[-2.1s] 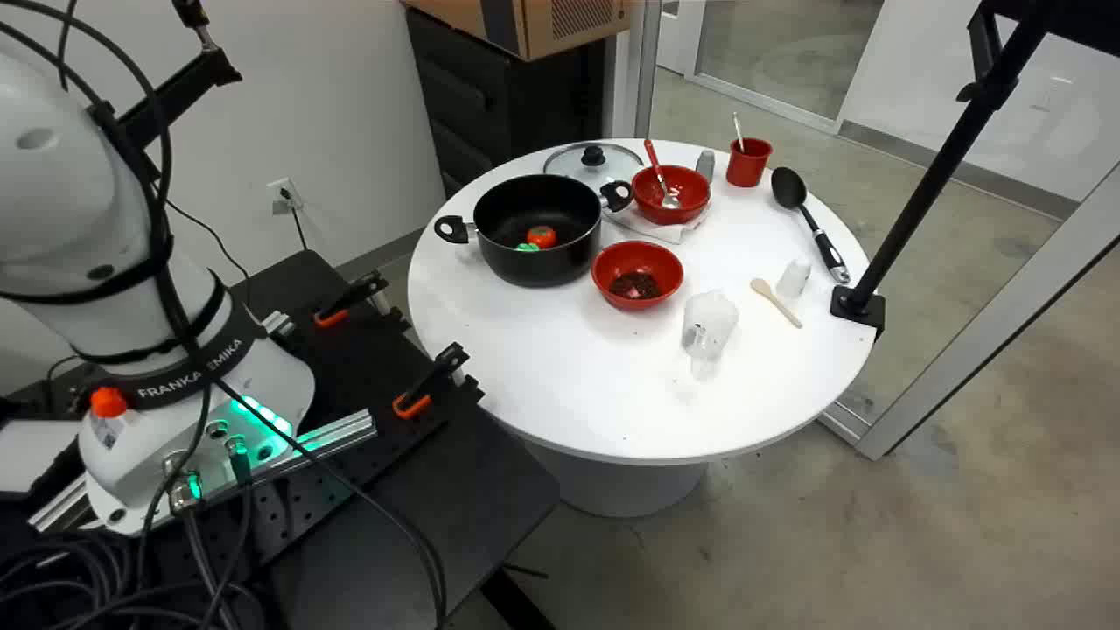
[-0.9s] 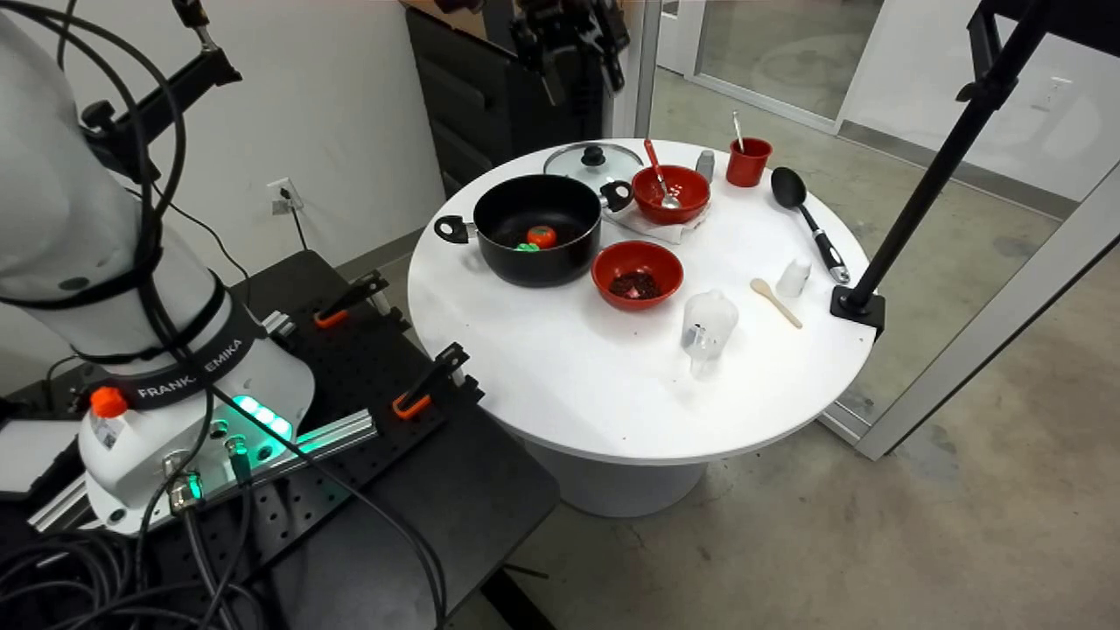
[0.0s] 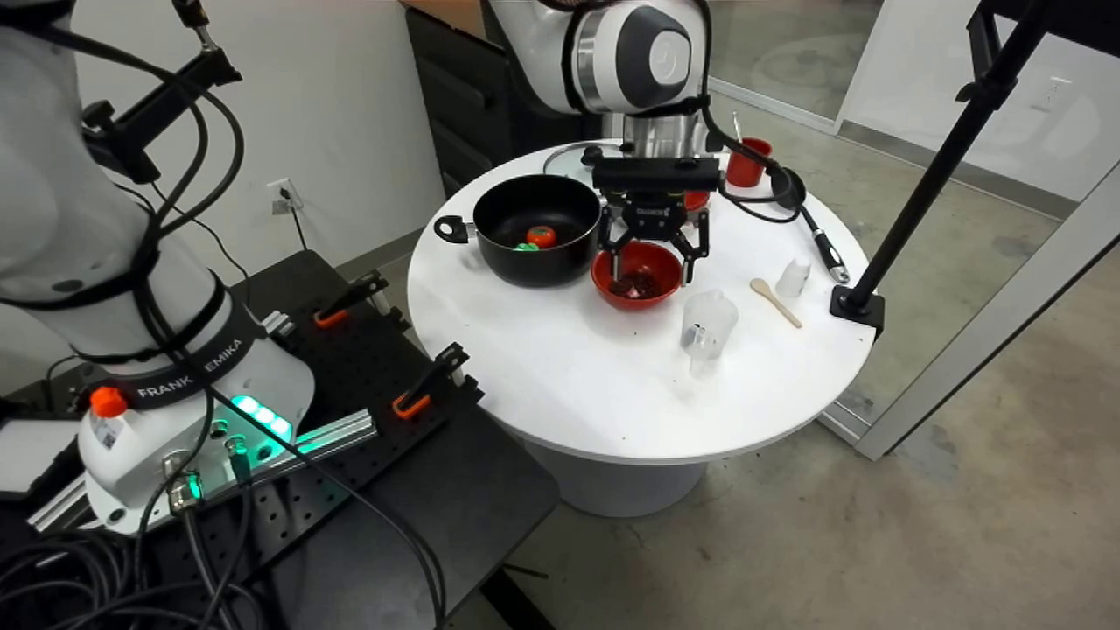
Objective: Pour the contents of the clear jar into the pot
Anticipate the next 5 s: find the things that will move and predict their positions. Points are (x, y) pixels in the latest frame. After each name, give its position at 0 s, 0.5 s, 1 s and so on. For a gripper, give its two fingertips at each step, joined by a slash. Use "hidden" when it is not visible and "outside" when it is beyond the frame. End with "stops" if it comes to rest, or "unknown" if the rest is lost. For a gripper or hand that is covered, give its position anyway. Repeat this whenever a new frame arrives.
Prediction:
gripper: (684, 286)/(623, 282) (737, 307)/(672, 298) (745, 320)/(685, 306) (742, 330)/(685, 314) (742, 336)/(686, 319) (736, 347)/(681, 328) (739, 350)/(684, 331) (744, 336)/(689, 316) (751, 313)/(696, 292) (731, 318)/(673, 298) (723, 333)/(666, 313)

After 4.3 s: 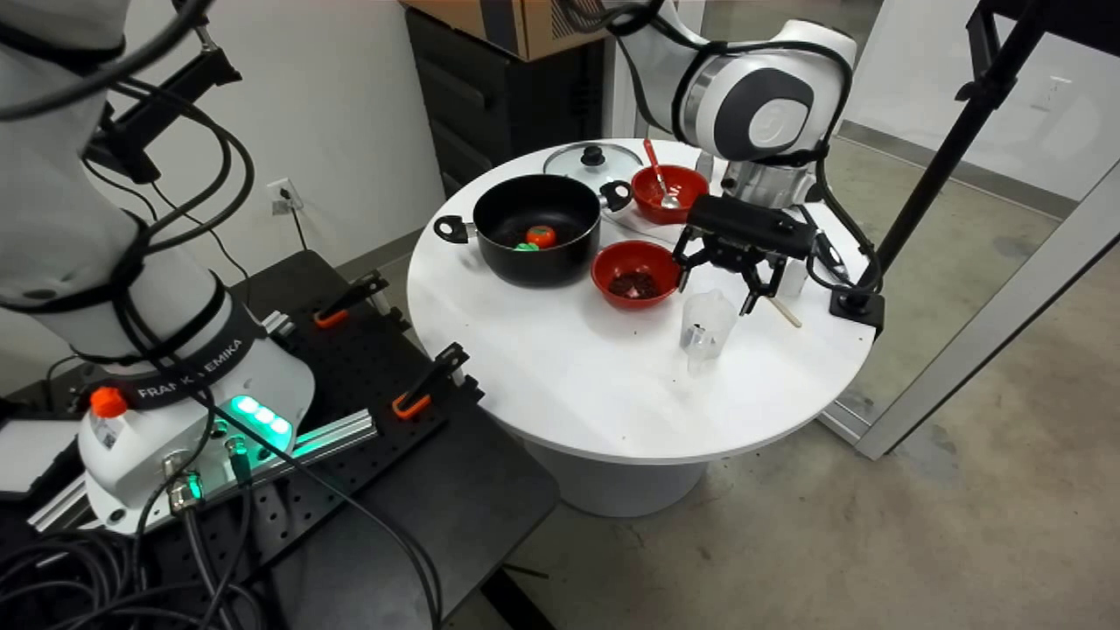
clear plastic measuring jar: (707, 327) (707, 327) (707, 327) (707, 327) (707, 326) (704, 321) (689, 297) (675, 273) (664, 246) (656, 217) (634, 188)
gripper: (740, 315)/(683, 295) (722, 327)/(665, 308) (724, 340)/(666, 321) (719, 344)/(663, 325) (723, 346)/(673, 329) (711, 345)/(692, 338) (704, 332)/(688, 327) (677, 287)/(661, 282) (666, 258)/(650, 253) (662, 228)/(645, 226) (639, 188)/(622, 190)

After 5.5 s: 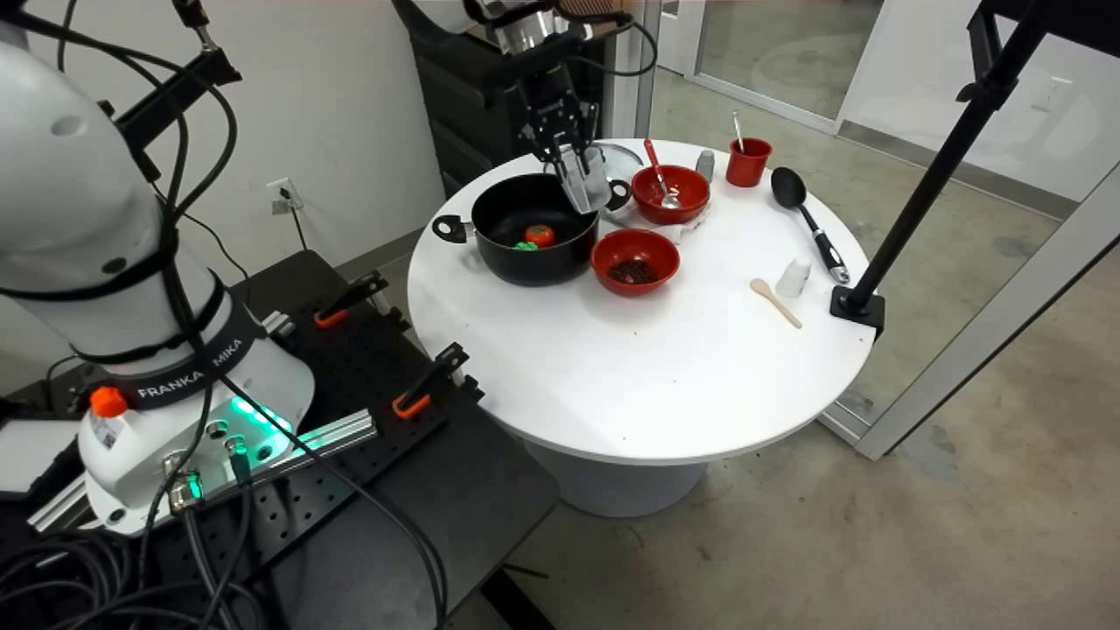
clear plastic measuring jar: (583, 177) (560, 190) (540, 200) (532, 195) (528, 182) (533, 170) (549, 159) (554, 139) (554, 122) (552, 112) (549, 101)
gripper: (586, 179)/(571, 184) (558, 183)/(547, 193) (523, 202)/(516, 213) (516, 199)/(511, 211) (511, 189)/(510, 202) (510, 180)/(510, 192) (532, 170)/(532, 183) (532, 150)/(534, 163) (533, 134)/(536, 148) (530, 127)/(535, 141) (525, 114)/(531, 129)

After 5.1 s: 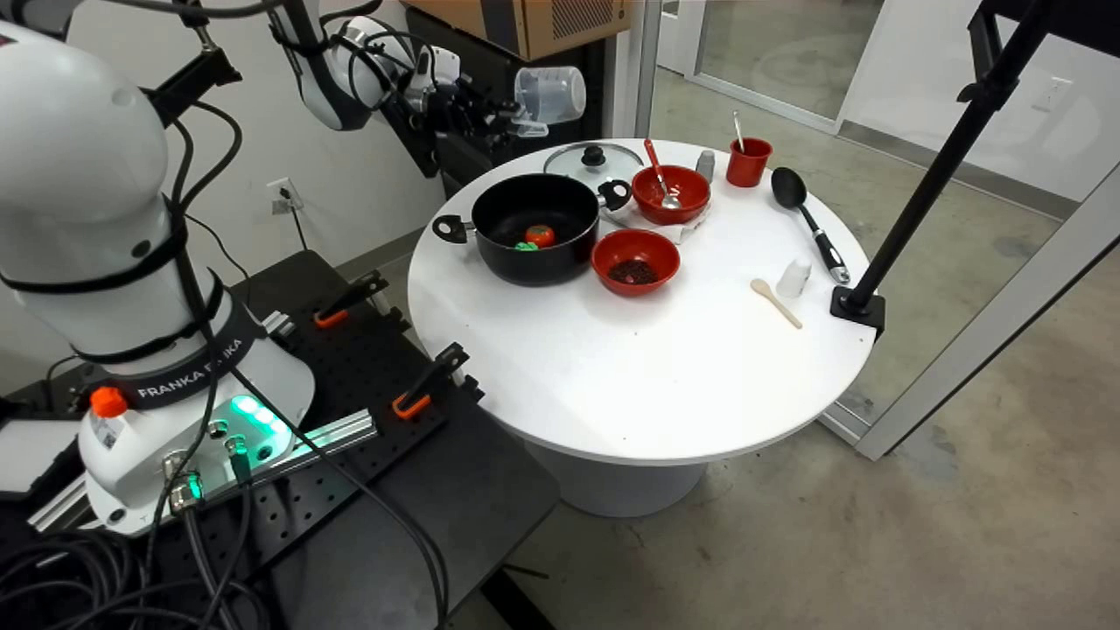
clear plastic measuring jar: (548, 98) (545, 97) (542, 89) (545, 84) (553, 85) (560, 86) (591, 104) (623, 131) (673, 156) (699, 197) (677, 254)
gripper: (525, 112)/(531, 127) (522, 111)/(529, 127) (518, 102)/(527, 118) (514, 100)/(524, 116) (512, 94)/(522, 110) (530, 102)/(538, 117) (569, 117)/(573, 129) (600, 146)/(597, 154) (648, 148)/(640, 150) (686, 207)/(675, 201) (645, 264)/(638, 253)

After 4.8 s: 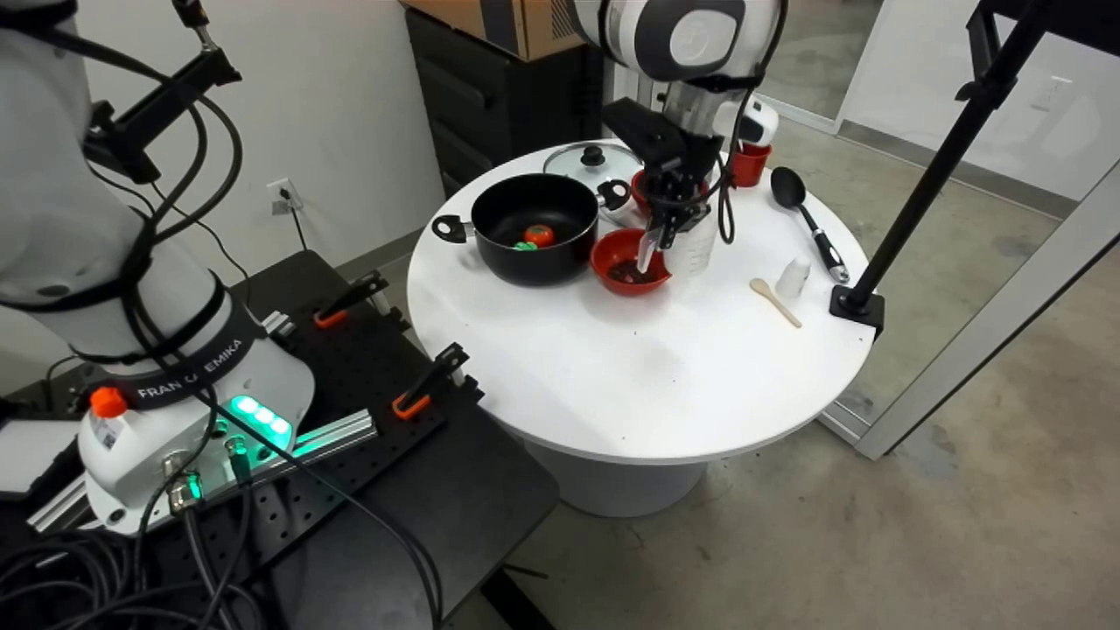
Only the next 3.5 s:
clear plastic measuring jar: (683, 243) (669, 269) (682, 283) (696, 297) (708, 306) stops
gripper: (662, 251)/(653, 241) (647, 272)/(641, 261) (678, 282)/(673, 269) (680, 299)/(675, 287) (691, 308)/(684, 291) (717, 303)/(698, 265) (723, 255)/(686, 222) (669, 194)/(623, 169)

